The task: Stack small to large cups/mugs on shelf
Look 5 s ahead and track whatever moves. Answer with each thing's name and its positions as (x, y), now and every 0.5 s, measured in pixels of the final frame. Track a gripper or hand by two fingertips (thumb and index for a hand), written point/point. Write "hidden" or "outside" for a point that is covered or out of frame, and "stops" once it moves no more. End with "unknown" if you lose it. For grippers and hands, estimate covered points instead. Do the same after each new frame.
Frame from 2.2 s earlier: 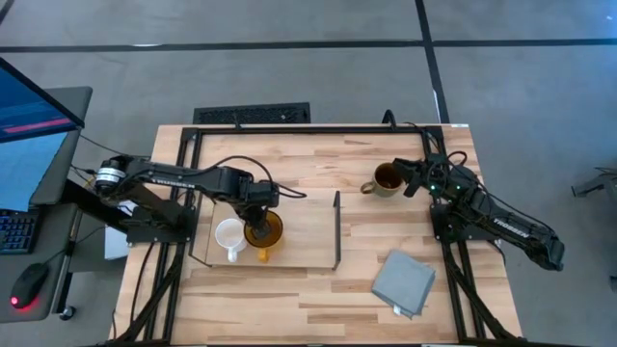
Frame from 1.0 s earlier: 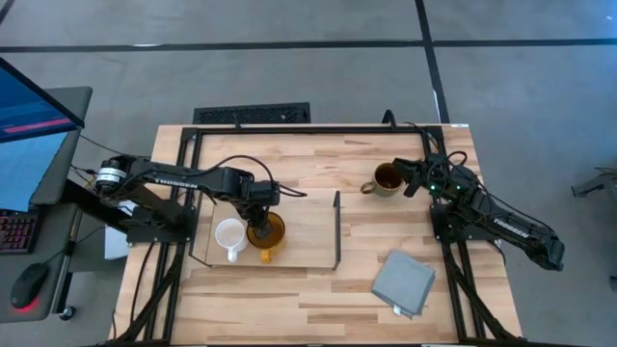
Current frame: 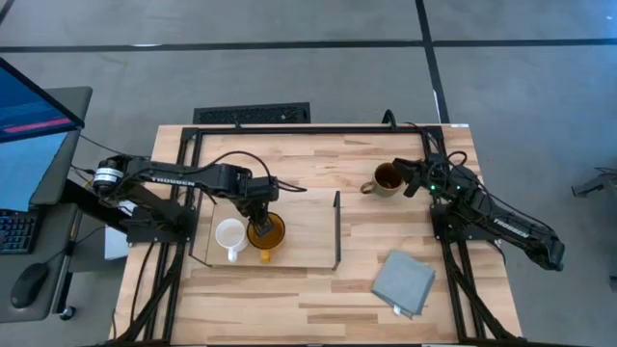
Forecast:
robot's left gripper: (262, 216)/(264, 219) (262, 216)/(264, 219) (262, 214)/(264, 216) (262, 215)/(264, 217) (260, 210)/(266, 219) (259, 199)/(265, 210) (235, 144)/(244, 156) (236, 153)/(240, 167) (234, 162)/(237, 175) stops

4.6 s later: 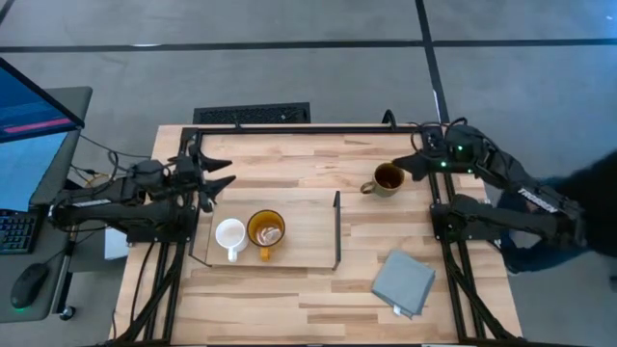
hand: outside outside (380, 67)/(383, 77) (340, 52)/(345, 59) (294, 42)/(298, 48) outside outside outside outside outside outside
robot's right gripper: (391, 162)/(394, 160) (388, 163)/(391, 163) (383, 169)/(390, 169) (387, 170)/(396, 171) (390, 176)/(402, 177) (385, 169)/(397, 170) (397, 171)/(411, 171) (392, 175)/(406, 174) (389, 175)/(399, 174) (391, 177)/(393, 177) (391, 177)/(394, 177)

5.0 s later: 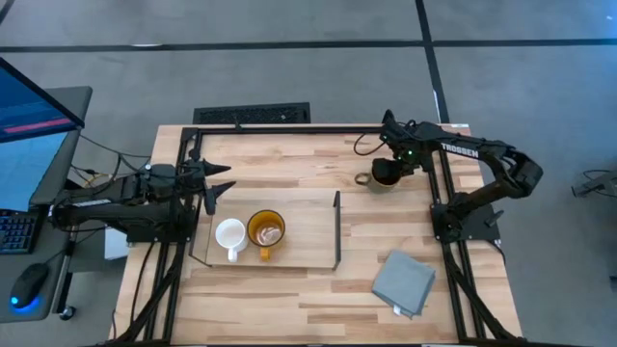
olive green mug: (382, 176) (382, 178) (379, 180) (377, 177) (374, 164) (351, 147) (323, 177) (315, 206) (316, 218) (317, 223) (315, 227)
robot's right gripper: (391, 177)/(394, 177) (389, 179)/(392, 179) (386, 180)/(389, 179) (385, 181)/(387, 180) (390, 156)/(393, 155) (362, 134)/(364, 132) (328, 161)/(329, 158) (320, 189)/(320, 186) (313, 203)/(313, 200) (315, 208)/(315, 205) (312, 216)/(312, 213)

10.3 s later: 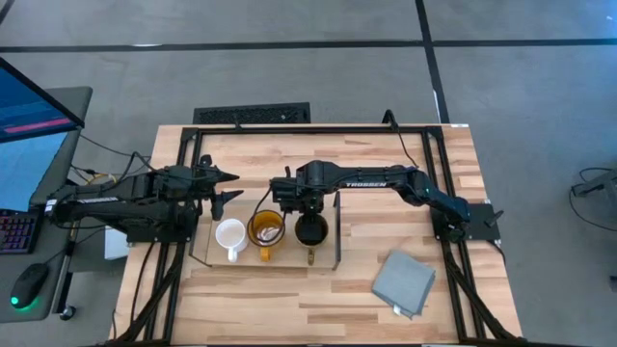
robot's left gripper: (240, 177)/(243, 190) (240, 177)/(243, 190) (240, 179)/(244, 192) (241, 178)/(244, 191) (242, 173)/(246, 186) (242, 171)/(246, 184) (230, 161)/(235, 174) (211, 160)/(216, 171) (223, 164)/(228, 174) (227, 167)/(233, 177) (227, 169)/(233, 178)
robot's right gripper: (308, 226)/(309, 210) (312, 226)/(313, 210) (311, 222)/(312, 205) (308, 183)/(310, 165) (326, 147)/(328, 125) (352, 150)/(355, 129) (373, 173)/(373, 154) (389, 181)/(389, 163) (390, 187)/(390, 170) stops

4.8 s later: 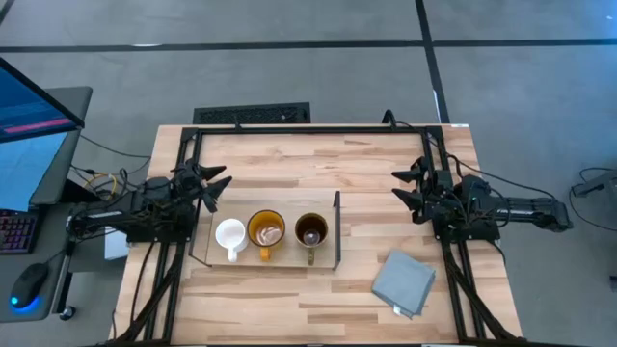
robot's left gripper: (227, 168)/(232, 177) (227, 168)/(233, 177) (219, 158)/(227, 168) (209, 152)/(219, 159) (192, 138)/(204, 142) (206, 147)/(217, 151) (202, 147)/(213, 151) stops

